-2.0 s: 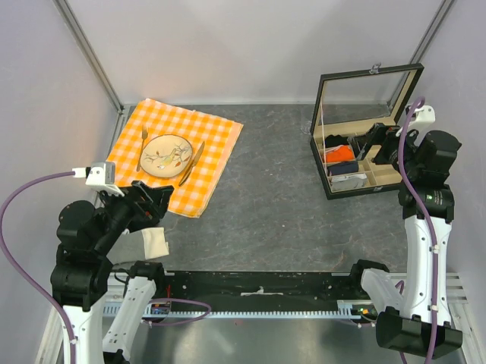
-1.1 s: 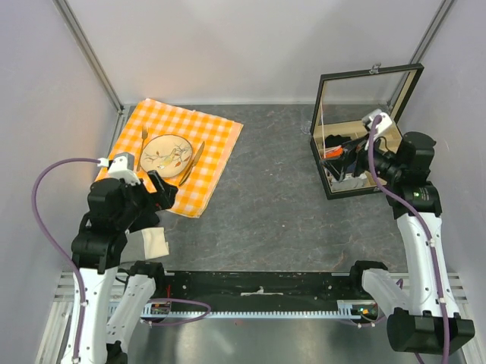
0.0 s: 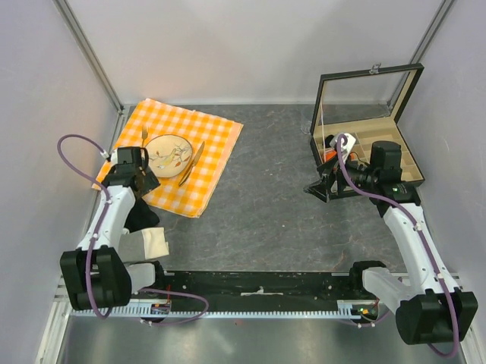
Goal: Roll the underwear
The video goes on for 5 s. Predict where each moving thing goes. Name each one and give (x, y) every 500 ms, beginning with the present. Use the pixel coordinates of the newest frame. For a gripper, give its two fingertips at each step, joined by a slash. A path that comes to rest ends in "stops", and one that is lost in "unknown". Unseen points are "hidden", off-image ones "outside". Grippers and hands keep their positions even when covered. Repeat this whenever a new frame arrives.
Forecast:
black underwear with white trim: (140, 216) (140, 216) (138, 208) (137, 188) (164, 181) (238, 194) (269, 224) stops
robot's left gripper: (130, 199)/(150, 187) (138, 201)/(139, 200) (131, 189)/(131, 189) (123, 163)/(123, 163) (157, 141)/(157, 141) (237, 152)/(237, 152) (259, 193)/(271, 195) (212, 169)/(235, 175) (166, 178)/(191, 183) (161, 180)/(187, 186) (161, 180)/(187, 186)
robot's right gripper: (304, 188)/(316, 169) (304, 188)/(316, 169) (304, 189)/(316, 170) (305, 190)/(316, 170) (308, 187)/(319, 164) (308, 190)/(318, 167) (310, 194)/(323, 172) (317, 178)/(336, 161) (338, 143)/(368, 133) (336, 145)/(364, 134) (335, 145)/(364, 134)

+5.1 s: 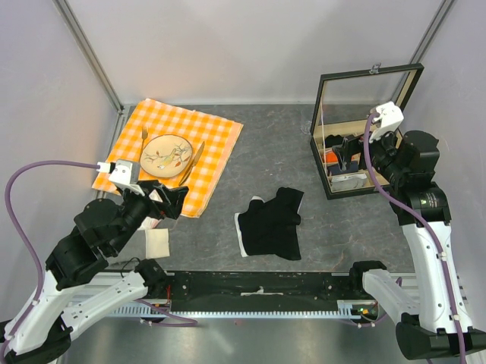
black underwear with white trim: (271, 225) (271, 225) (271, 225) (271, 225) (271, 225) (271, 225) (272, 225) (273, 225) (271, 219) (267, 202) (268, 203)
robot's left gripper: (161, 180)/(187, 186) (161, 180)/(187, 186) (162, 181)/(189, 187) (203, 201)/(226, 208) (225, 194)/(242, 195) (237, 191)/(250, 192) (246, 192)/(256, 193) (254, 195)/(261, 196) (255, 196)/(255, 196) (247, 176)/(247, 176) (240, 205)/(240, 205)
robot's right gripper: (335, 146)/(363, 134) (334, 146)/(363, 135) (332, 148)/(359, 135) (305, 182)/(320, 164) (296, 194)/(306, 182) (297, 199)/(305, 190) (301, 195)/(302, 194) (301, 193)/(301, 193) (300, 190)/(300, 190) (297, 162)/(297, 162) (297, 179)/(297, 179)

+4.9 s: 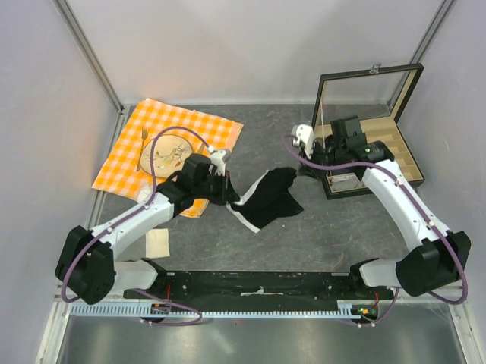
black underwear with white trim: (267, 200) (275, 225) (274, 225) (272, 225) (270, 221) (264, 178) (251, 117) (263, 166) (263, 206) (265, 220) (259, 192)
robot's left gripper: (240, 199)/(240, 199) (237, 239)/(247, 241) (257, 211)/(268, 216) (264, 214)/(272, 219) (269, 211)/(269, 211) (250, 148)/(250, 148) (241, 104)/(241, 104) (246, 143)/(246, 143) (248, 190)/(248, 190) (252, 183)/(252, 183) (246, 155)/(246, 155)
robot's right gripper: (296, 172)/(296, 172) (311, 228)/(311, 228) (309, 225)/(309, 225) (309, 225)/(309, 225) (307, 218)/(307, 218) (296, 142)/(296, 142) (296, 99)/(296, 99) (299, 137)/(299, 137) (309, 179)/(309, 179) (293, 178)/(293, 178) (286, 156)/(286, 156)

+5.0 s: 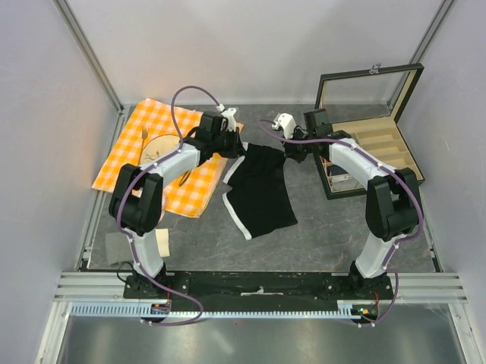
black underwear with white trim: (259, 190) (259, 194) (260, 198) (261, 210) (261, 224) (261, 229) (261, 229) (261, 229) (259, 225) (257, 223) (260, 234)
robot's left gripper: (246, 153)/(246, 153) (245, 152)/(245, 152) (244, 170)/(244, 170) (249, 191)/(249, 191) (248, 211)/(248, 211) (241, 206)/(250, 208) (244, 205)/(253, 209) (250, 211)/(250, 211) (253, 187)/(253, 187) (245, 195)/(245, 195) (246, 226)/(246, 226)
robot's right gripper: (286, 155)/(286, 155) (284, 156)/(284, 156) (288, 167)/(288, 167) (292, 187)/(292, 187) (295, 204)/(295, 204) (293, 214)/(293, 214) (294, 216)/(294, 216) (294, 216)/(294, 216) (288, 186)/(288, 186) (290, 195)/(290, 195) (291, 226)/(291, 226)

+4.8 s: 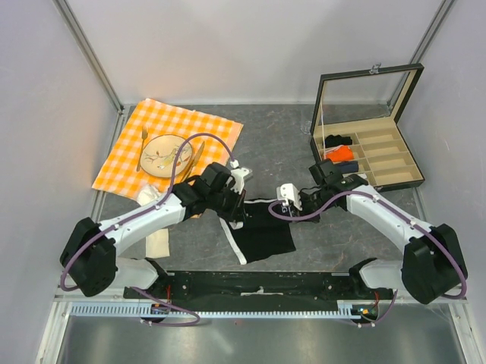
black underwear with white trim: (260, 231) (260, 240) (260, 242) (260, 242) (261, 245) (262, 245) (262, 243) (262, 241) (262, 239) (261, 237) (261, 234)
robot's left gripper: (246, 219)/(246, 219) (246, 238)/(246, 238) (246, 244)/(246, 244) (245, 243)/(245, 243) (240, 250)/(240, 250) (235, 256)/(241, 258) (235, 231)/(239, 232) (239, 227)/(239, 227) (243, 218)/(243, 218) (240, 199)/(245, 198) (235, 188)/(241, 190)
robot's right gripper: (292, 221)/(292, 221) (291, 236)/(291, 236) (289, 247)/(289, 247) (286, 241)/(286, 241) (289, 248)/(289, 248) (293, 256)/(290, 251) (281, 227)/(280, 225) (278, 222)/(278, 222) (278, 214)/(279, 213) (283, 192)/(284, 191) (283, 202)/(282, 189)

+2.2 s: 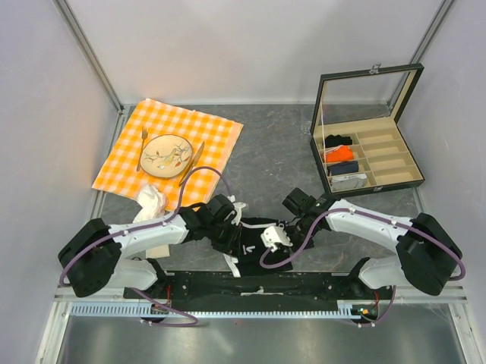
black underwear with white trim: (262, 246) (262, 244) (262, 242) (262, 240) (261, 238) (261, 235) (261, 233) (261, 231) (261, 229) (261, 227) (261, 225)
robot's left gripper: (239, 256)/(239, 256) (232, 245)/(241, 249) (239, 226)/(241, 226) (239, 225)/(239, 225) (242, 209)/(242, 209) (238, 188)/(245, 188) (243, 211)/(246, 212) (251, 224)/(253, 225) (249, 233)/(251, 233) (246, 219)/(251, 221) (241, 219)/(246, 221)
robot's right gripper: (291, 253)/(291, 253) (290, 238)/(288, 230) (277, 225)/(277, 225) (279, 221)/(279, 220) (282, 199)/(282, 199) (283, 192)/(284, 188) (285, 221)/(282, 208) (283, 232)/(280, 220) (282, 236)/(278, 224) (281, 243)/(274, 229) (283, 245)/(276, 231)

